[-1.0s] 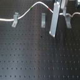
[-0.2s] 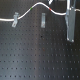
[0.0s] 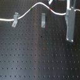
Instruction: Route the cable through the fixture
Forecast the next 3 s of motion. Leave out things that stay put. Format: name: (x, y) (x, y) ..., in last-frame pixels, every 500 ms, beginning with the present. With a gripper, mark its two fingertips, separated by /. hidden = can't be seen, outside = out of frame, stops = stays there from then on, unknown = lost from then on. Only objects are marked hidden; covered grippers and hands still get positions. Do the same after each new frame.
white cable with colored marks: (42, 4) (42, 3) (42, 2) stops
robot gripper: (67, 15)/(68, 15) (64, 17)/(65, 16) (62, 19)/(64, 19) (62, 20)/(63, 20) (62, 20)/(63, 20) (63, 17)/(65, 16) (64, 12)/(65, 11)

